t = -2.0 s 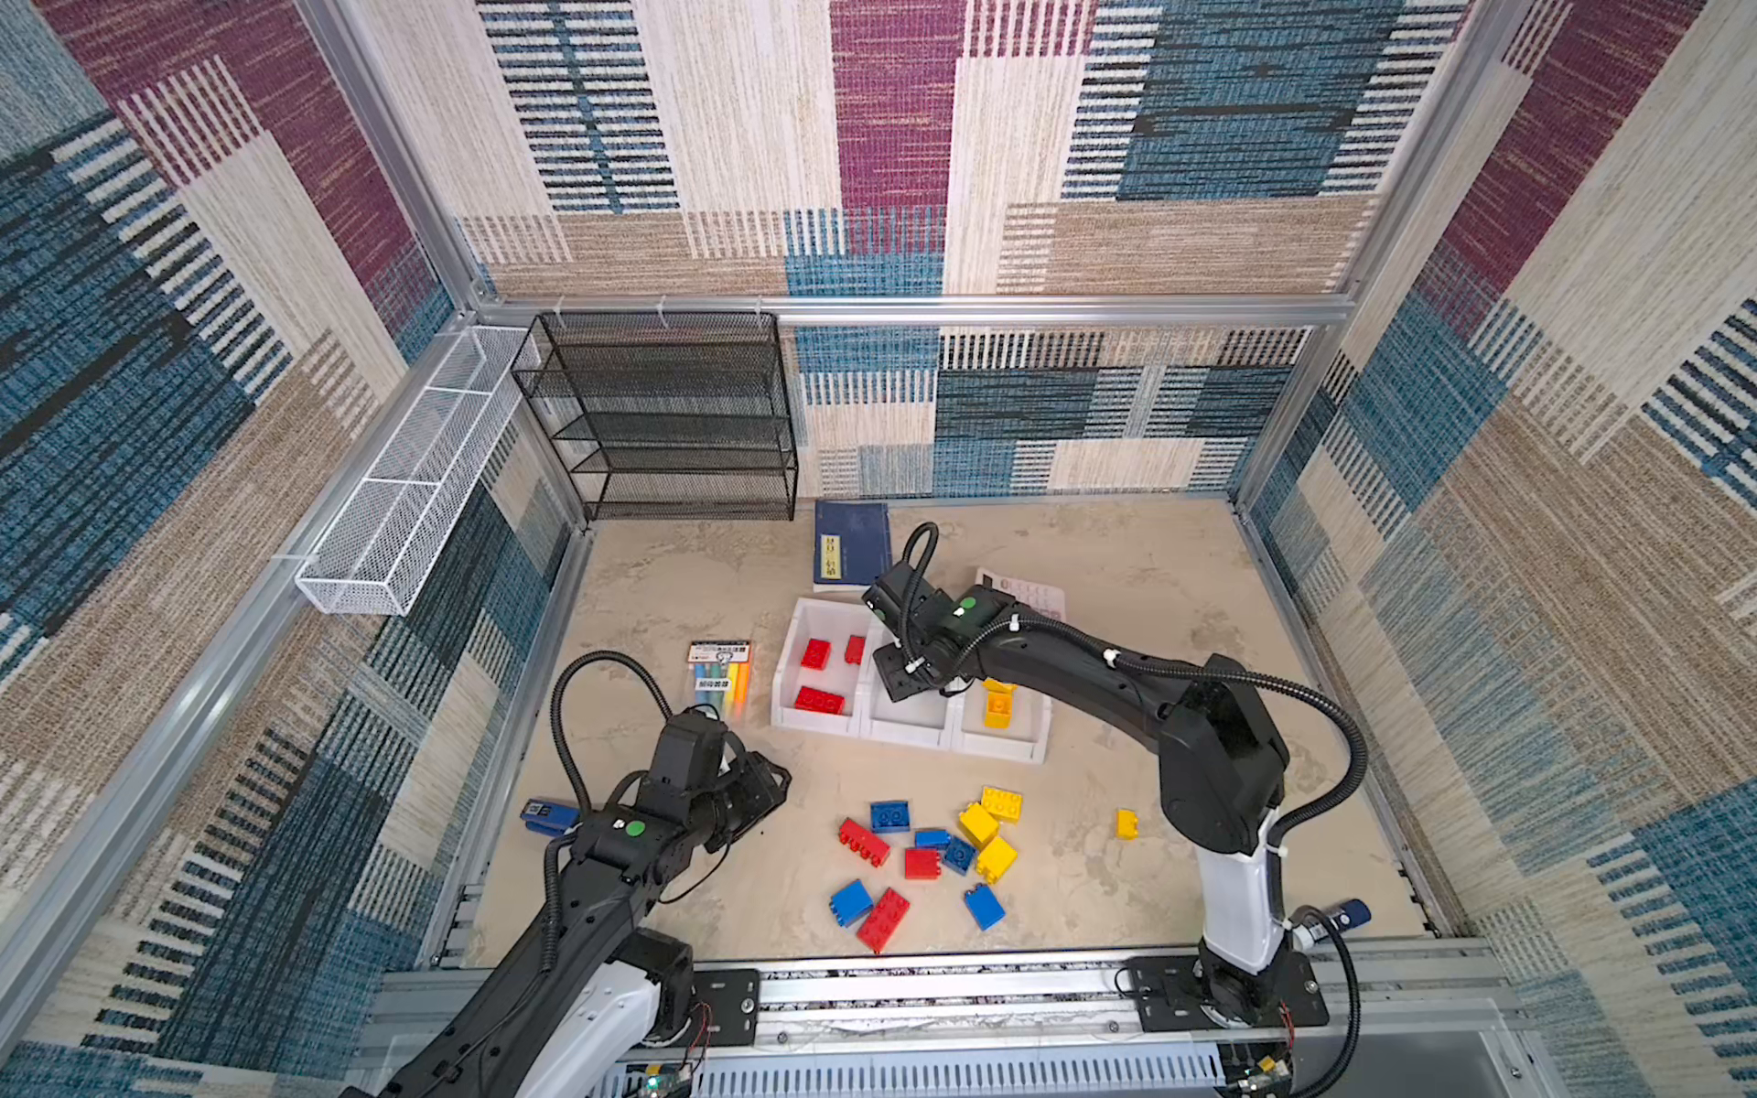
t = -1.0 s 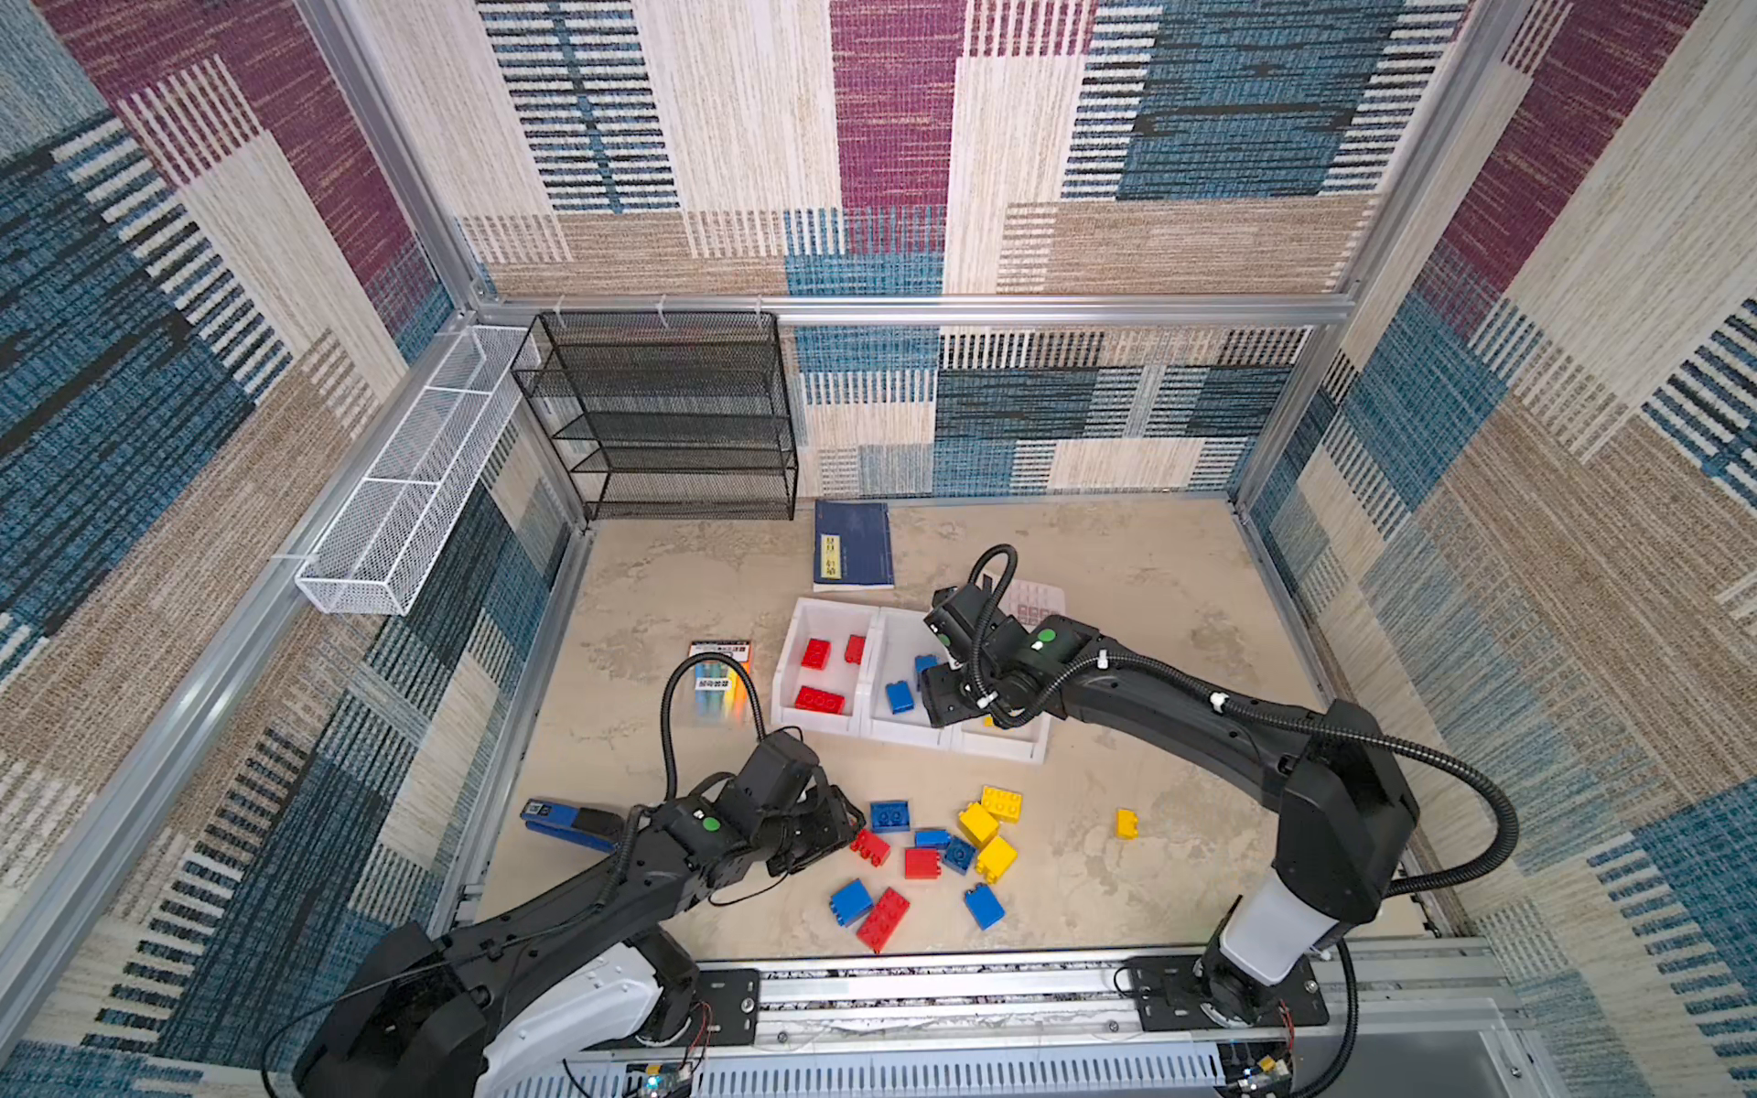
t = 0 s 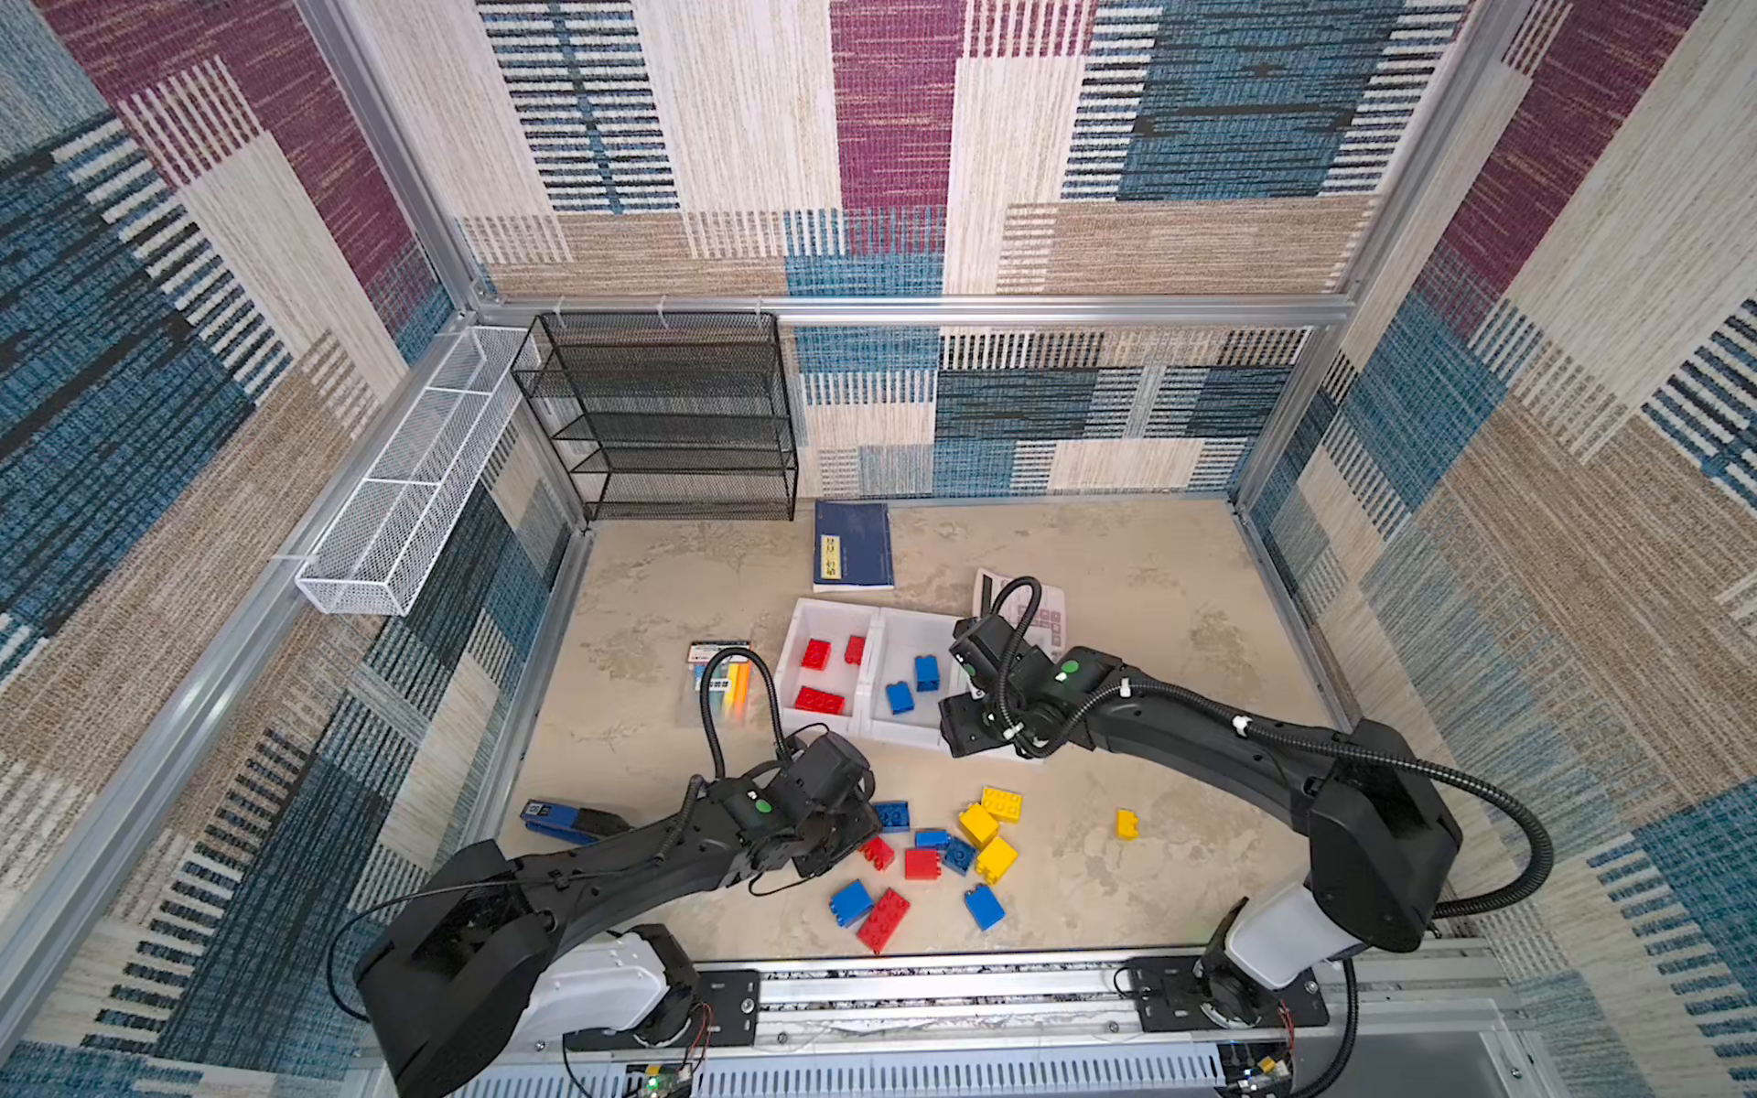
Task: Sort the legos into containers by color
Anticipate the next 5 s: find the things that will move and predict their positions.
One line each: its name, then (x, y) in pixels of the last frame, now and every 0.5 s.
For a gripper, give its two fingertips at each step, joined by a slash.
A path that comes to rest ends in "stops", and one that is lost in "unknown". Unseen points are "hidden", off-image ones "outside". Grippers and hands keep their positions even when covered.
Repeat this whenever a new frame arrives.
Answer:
long red lego brick: (868, 843) (868, 841) (862, 834) (832, 736) (821, 656) (826, 667) stops
robot's left gripper: (848, 841)/(878, 818) (856, 838)/(875, 823) (854, 825)/(868, 813) (820, 728)/(833, 715) (816, 645)/(830, 636) (813, 655)/(839, 640) (792, 705)/(820, 689) (776, 747)/(804, 728) (769, 765)/(797, 746) stops
robot's right gripper: (943, 730)/(989, 718) (948, 736)/(992, 724) (953, 739)/(997, 726) (954, 736)/(998, 724) (962, 736)/(1006, 726) (969, 738)/(1014, 729) (990, 772)/(1036, 765) (992, 788)/(1042, 789) (976, 795)/(1023, 795) (987, 795)/(1020, 796) (981, 683)/(1014, 684)

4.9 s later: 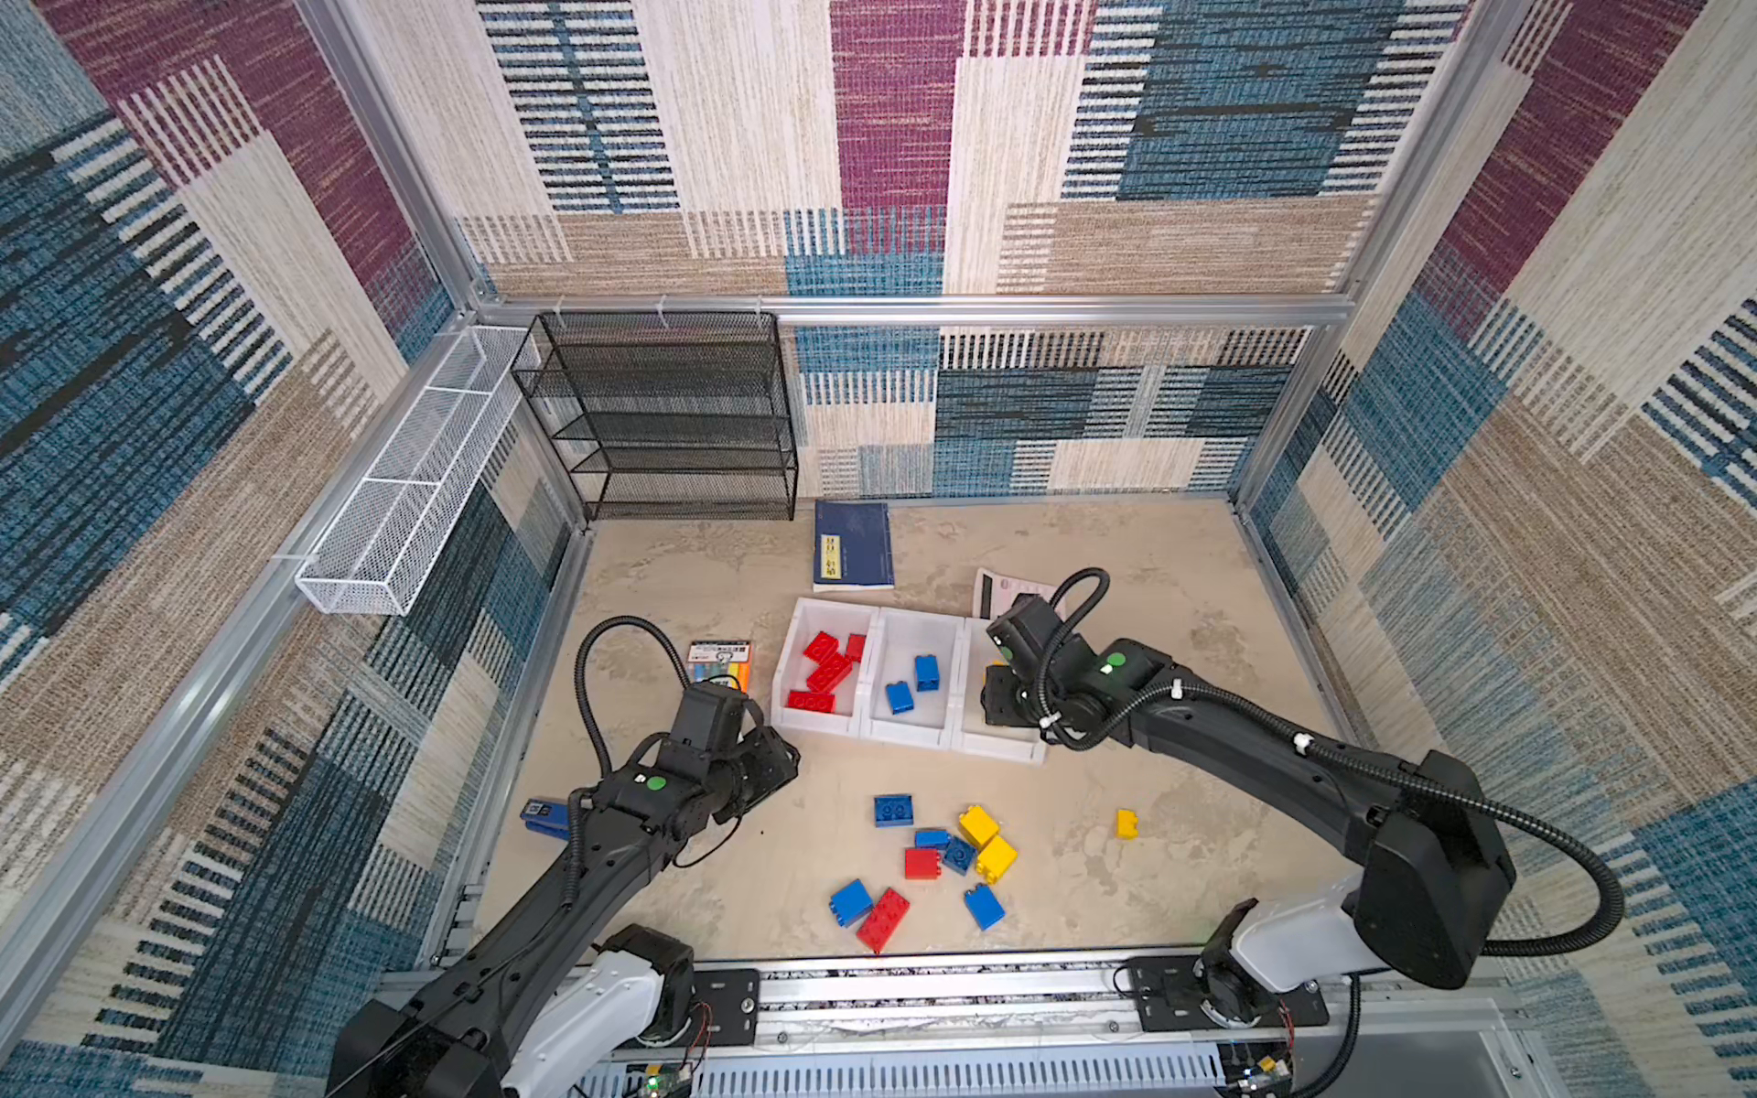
rectangular blue lego brick: (892, 810) (892, 810) (892, 810) (892, 810) (892, 810) hidden hidden hidden (912, 711) stops
robot's left gripper: (769, 774)/(797, 754) (765, 786)/(793, 765) (764, 790)/(791, 769) (791, 795)/(824, 775) (861, 790)/(905, 782) (876, 806)/(922, 805) (887, 808)/(923, 809) (902, 732)/(938, 732) (896, 685)/(931, 684) (886, 687)/(928, 687) (847, 718)/(890, 713)
robot's right gripper: (984, 699)/(1017, 701) (970, 675)/(1007, 674) (966, 672)/(1013, 670) (973, 678)/(1021, 676) (989, 697)/(1038, 697) (995, 706)/(1044, 706) (995, 707)/(1045, 707) (1004, 699)/(1052, 700) (1008, 703)/(1060, 704) (1010, 707)/(1063, 709) (1039, 753)/(1094, 762)

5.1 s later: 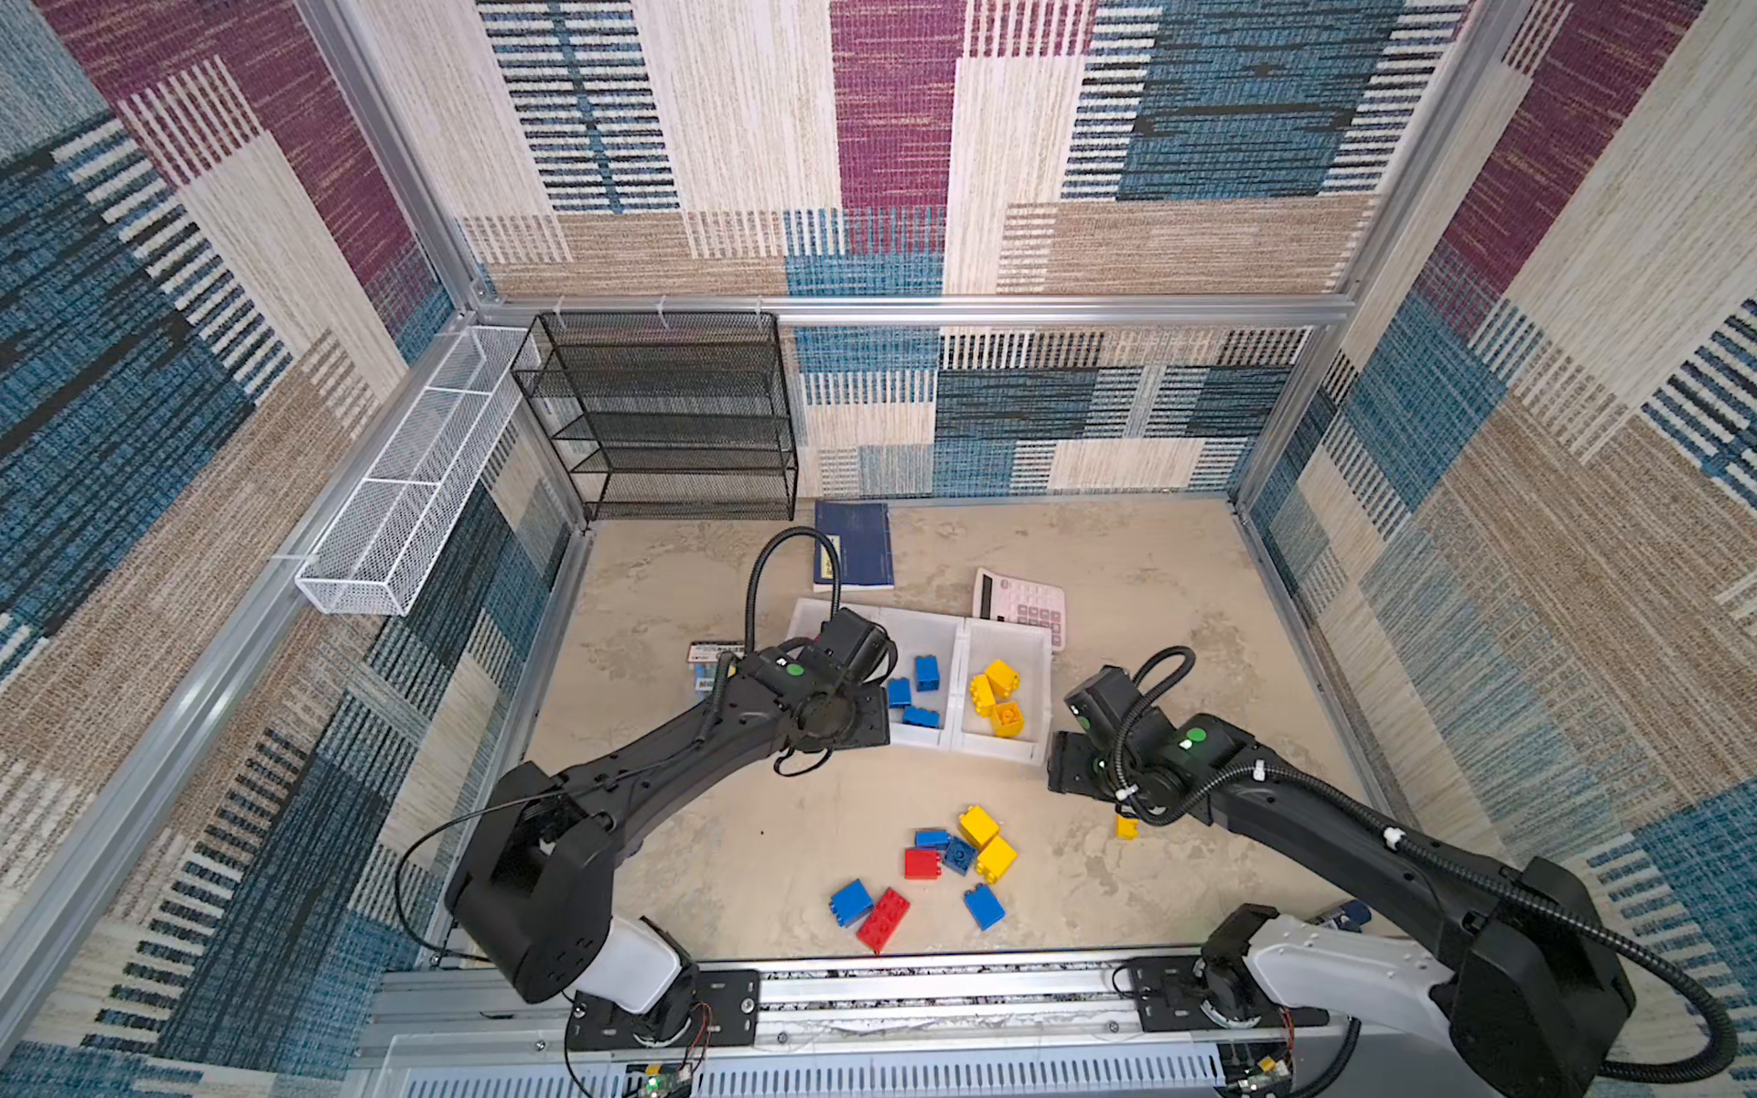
small yellow lego brick: (1126, 823) hidden hidden hidden hidden hidden (1021, 716) stops
robot's left gripper: (839, 730)/(883, 725) (808, 777)/(852, 767) (810, 782)/(853, 769) (808, 783)/(851, 771) (806, 785)/(849, 772) (802, 787)/(845, 774) (797, 792)/(840, 778) (802, 797)/(845, 784) (873, 818)/(916, 813) (909, 839)/(953, 835) (915, 837)/(949, 834)
robot's right gripper: (1050, 766)/(1106, 777) (1089, 810)/(1138, 829) (1097, 818)/(1132, 832) (1099, 815)/(1119, 823) (1081, 778)/(1100, 784) (1029, 692)/(1048, 695) (1001, 687)/(1041, 691) (1006, 691)/(1049, 696) (1033, 708)/(1080, 718) (1049, 721)/(1098, 734) (1051, 730)/(1101, 743)

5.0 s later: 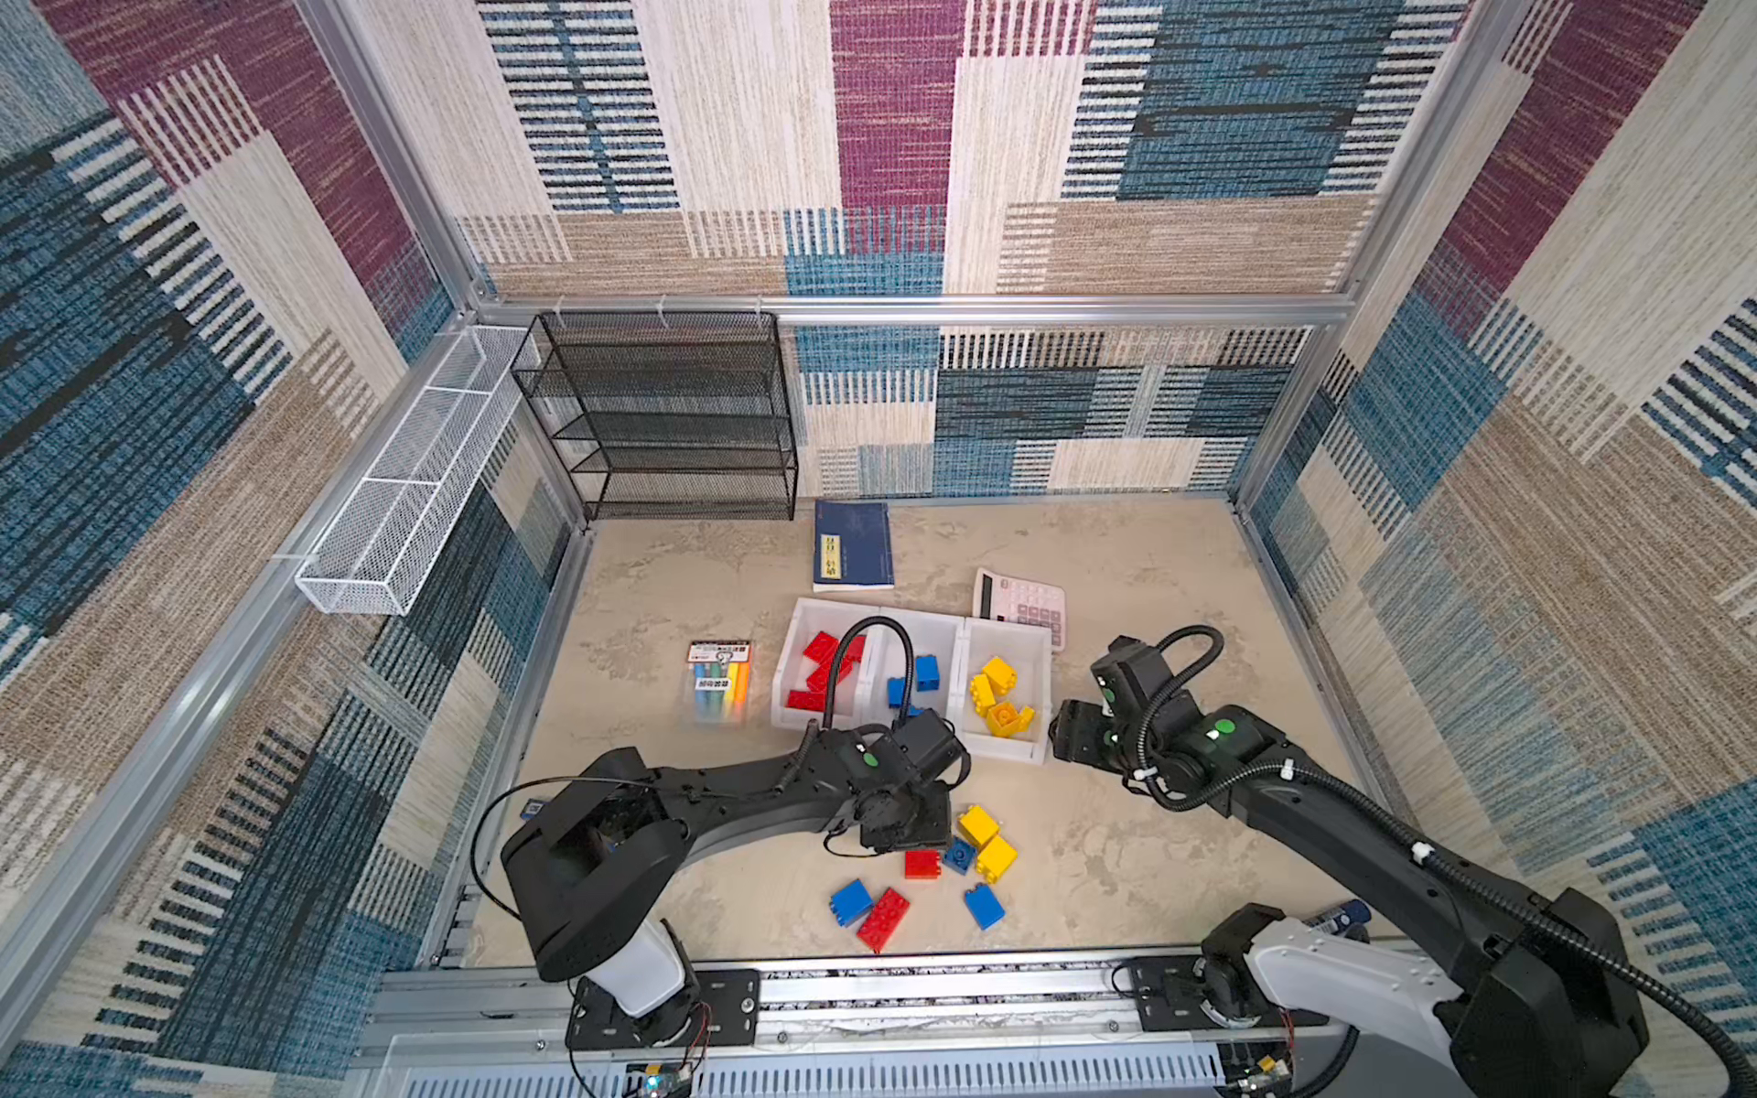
robot's left gripper: (915, 837)/(949, 834) (918, 831)/(946, 829) (901, 759)/(927, 755) (903, 675)/(931, 671) (894, 680)/(933, 676) (888, 676)/(928, 670) (882, 673)/(922, 666) (863, 684)/(903, 676) (812, 738)/(852, 725) (796, 766)/(836, 749) (795, 776)/(834, 757)
robot's right gripper: (1051, 730)/(1101, 743) (1052, 732)/(1101, 745) (1053, 731)/(1102, 744) (1053, 733)/(1101, 746) (1053, 734)/(1102, 747) (1055, 734)/(1103, 747) (1056, 733)/(1104, 747) (1055, 736)/(1101, 749) (1009, 777)/(1054, 779) (962, 823)/(1008, 815) (963, 830)/(1001, 819)

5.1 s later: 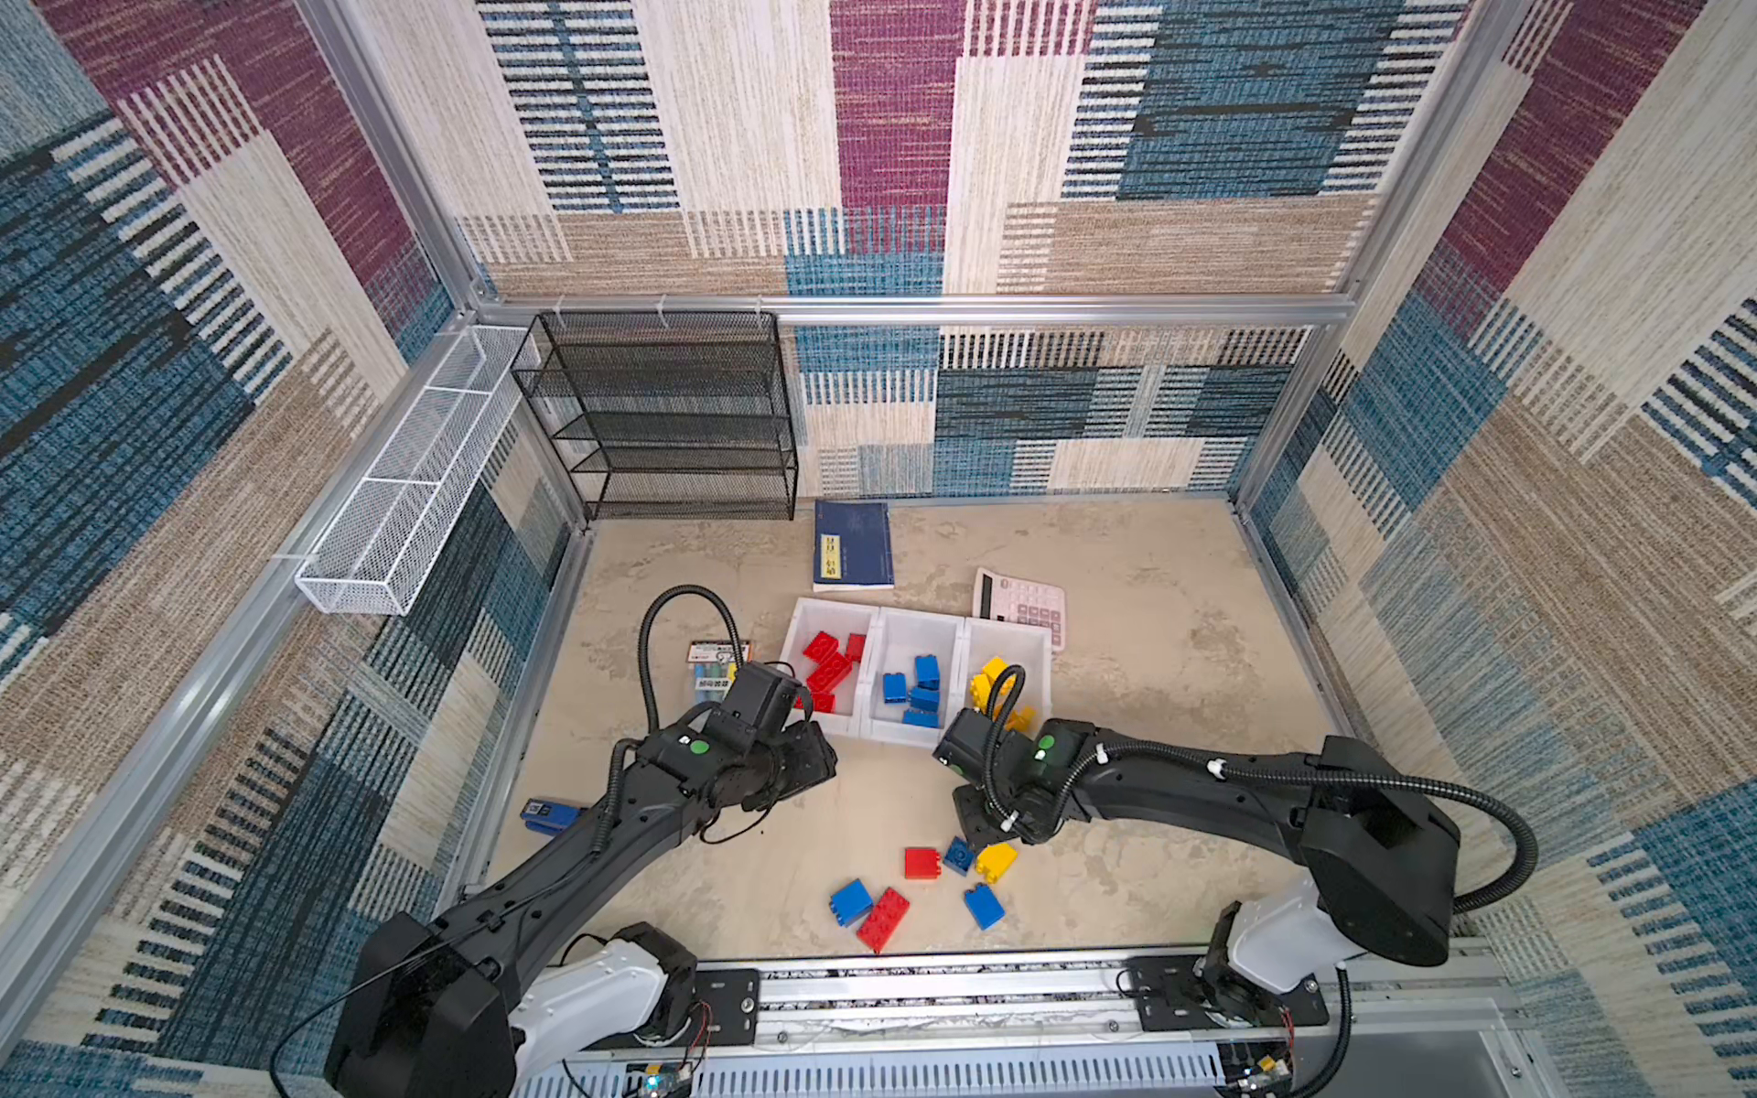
square blue lego brick: (851, 900) (851, 900) (851, 900) (851, 900) (851, 900) (851, 900) (851, 900) (852, 901) (855, 890) (859, 826) (877, 754)
robot's left gripper: (796, 776)/(834, 757) (799, 775)/(838, 756) (797, 781)/(835, 761) (797, 789)/(834, 769) (798, 814)/(836, 793) (810, 885)/(852, 857) (821, 915)/(868, 883) (835, 916)/(884, 887) (841, 911)/(872, 892) (847, 836)/(876, 817) (880, 699)/(907, 683)
robot's right gripper: (965, 829)/(998, 819) (967, 812)/(989, 806) (992, 672)/(1016, 670) (985, 665)/(1035, 660) (990, 681)/(1040, 676) (992, 696)/(1042, 691) (989, 706)/(1038, 698) (992, 717)/(1040, 707) stops

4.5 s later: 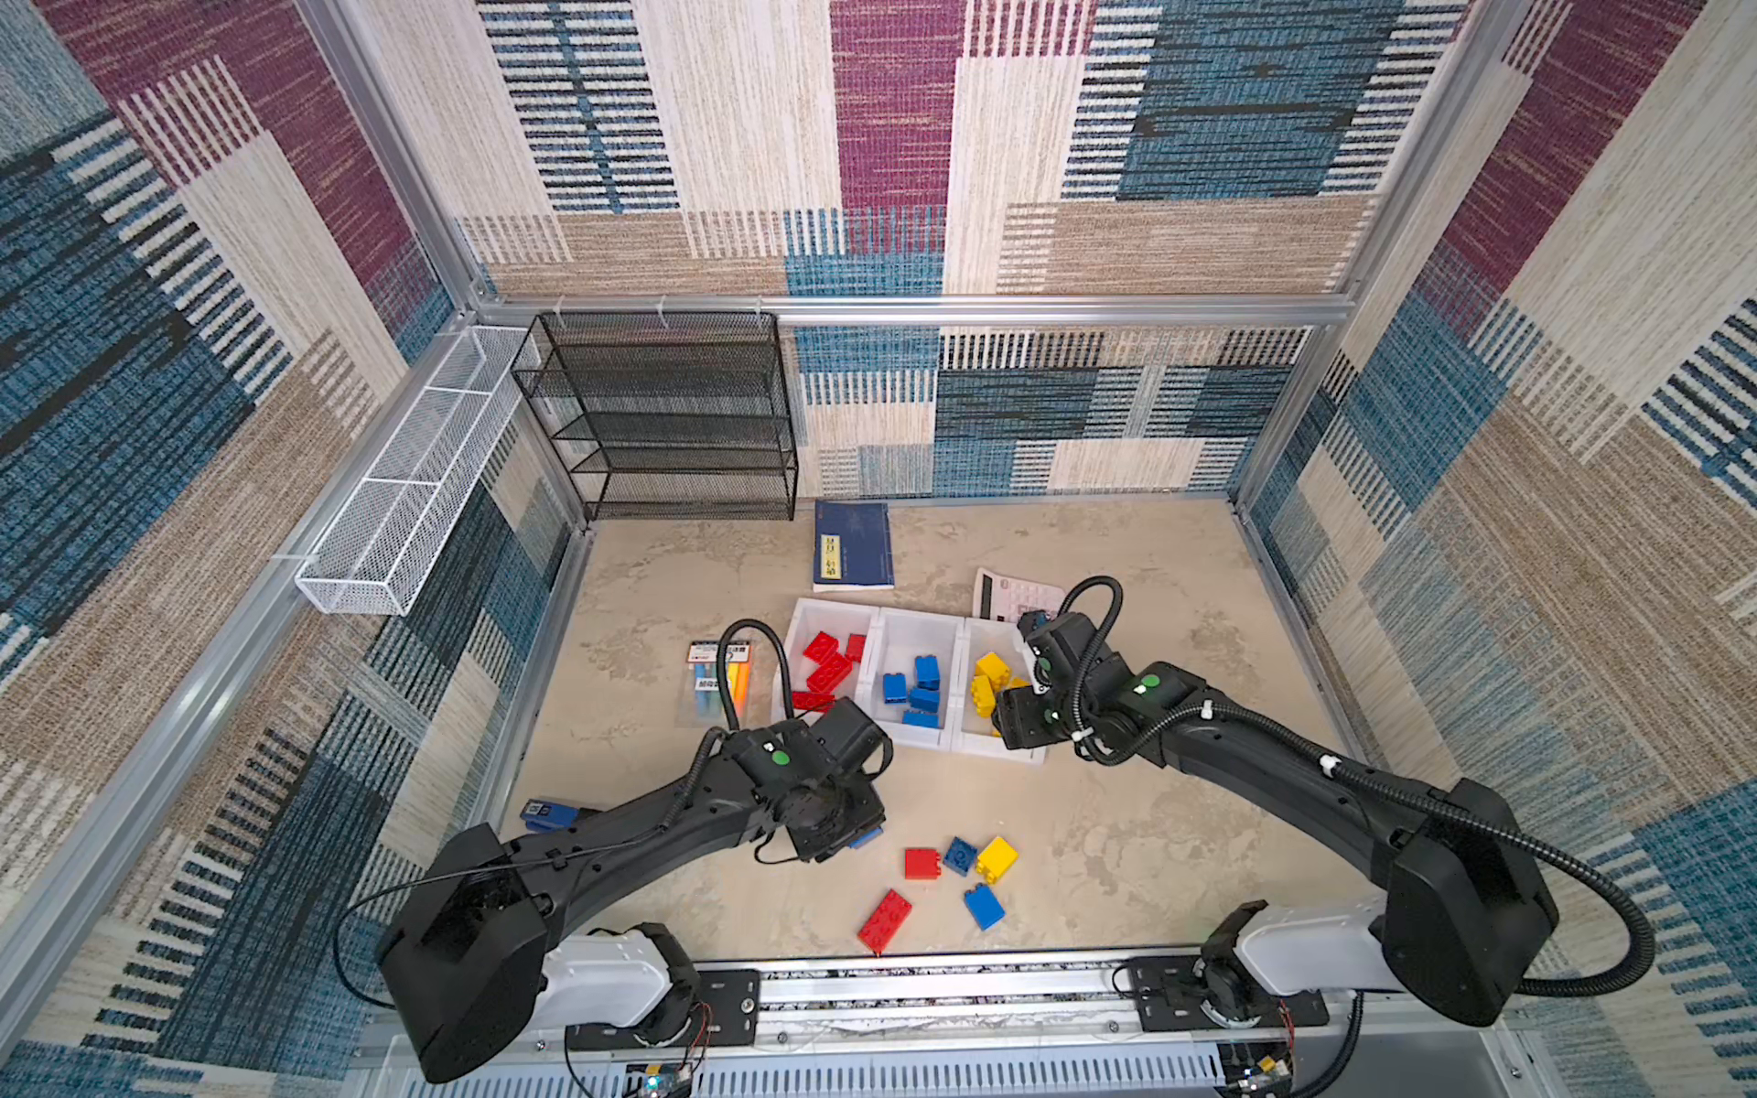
square blue lego brick: (859, 826) (877, 754) (895, 682) (898, 673) (898, 673) (898, 673) (898, 673) (898, 673) (898, 673) hidden (898, 673)
robot's left gripper: (847, 836)/(876, 817) (880, 699)/(907, 683) (885, 677)/(925, 655) (860, 690)/(899, 667) (788, 736)/(827, 709) (751, 780)/(788, 747) (750, 794)/(786, 759) (750, 798)/(785, 762) (751, 798)/(786, 763) (753, 822)/(786, 785) (759, 839)/(792, 803)
robot's right gripper: (993, 719)/(1040, 710) (998, 720)/(1045, 714) (1004, 723)/(1054, 718) (1006, 723)/(1054, 719) (981, 764)/(1027, 753) (927, 862)/(962, 826) (909, 878)/(942, 835) (915, 878)/(935, 849) (906, 848)/(922, 829) (826, 665)/(845, 652) (803, 664)/(844, 640)

